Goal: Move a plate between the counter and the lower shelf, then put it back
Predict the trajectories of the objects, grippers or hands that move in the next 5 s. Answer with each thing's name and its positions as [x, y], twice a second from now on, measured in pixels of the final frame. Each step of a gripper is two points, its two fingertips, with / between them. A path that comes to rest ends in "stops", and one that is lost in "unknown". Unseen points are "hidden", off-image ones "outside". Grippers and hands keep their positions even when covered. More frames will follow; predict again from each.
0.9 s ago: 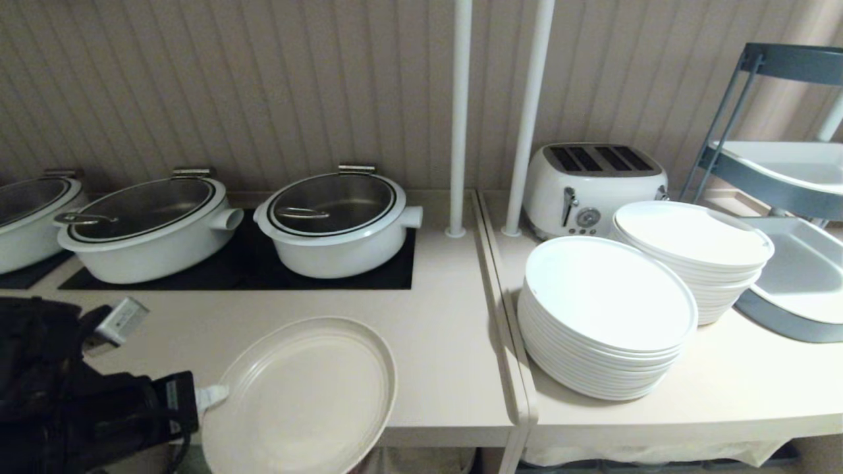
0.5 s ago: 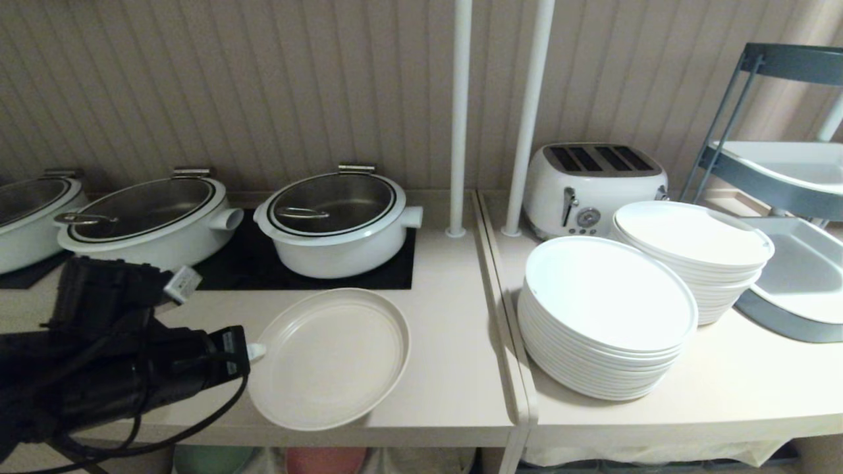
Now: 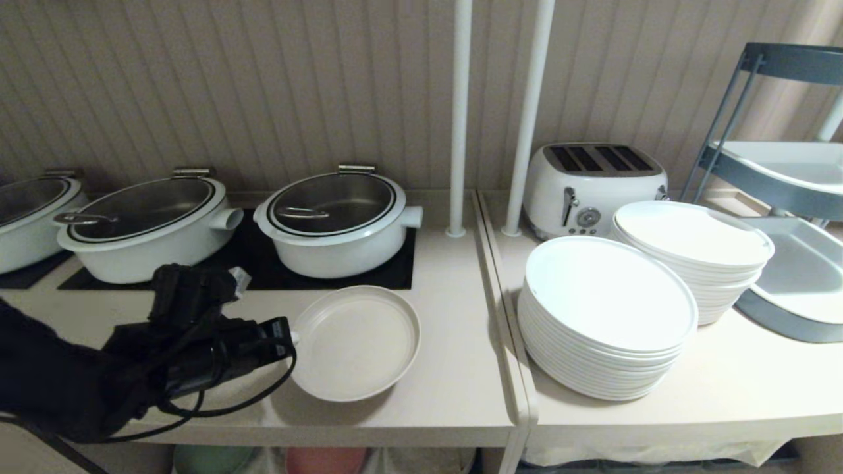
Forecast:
robot's left gripper: [292, 339]/[294, 338] [308, 345]/[310, 344] [312, 345]/[314, 344] [308, 348]/[319, 344] [293, 354]/[329, 340] [285, 352]/[331, 335] [275, 356]/[326, 337] [276, 352]/[318, 337] [298, 346]/[300, 346] [295, 348]/[297, 348] [261, 334]/[263, 334]

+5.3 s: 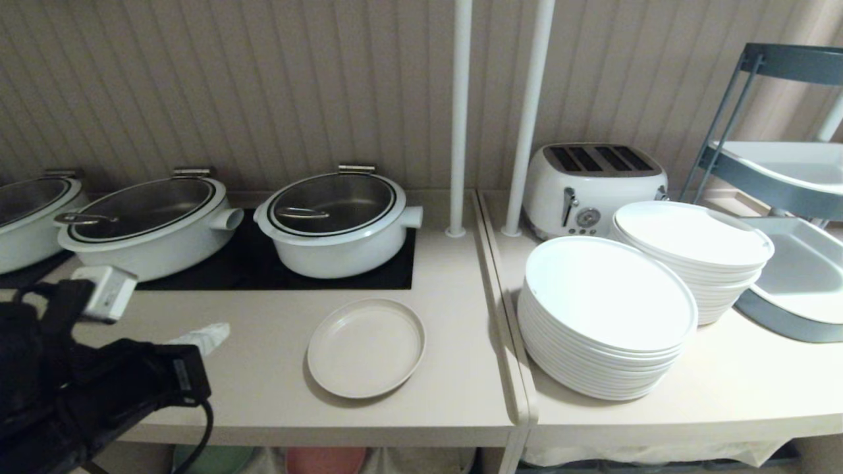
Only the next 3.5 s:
robot's left gripper: [223, 329]/[226, 329] [136, 383]/[138, 384] [66, 472]/[69, 472] outside stops

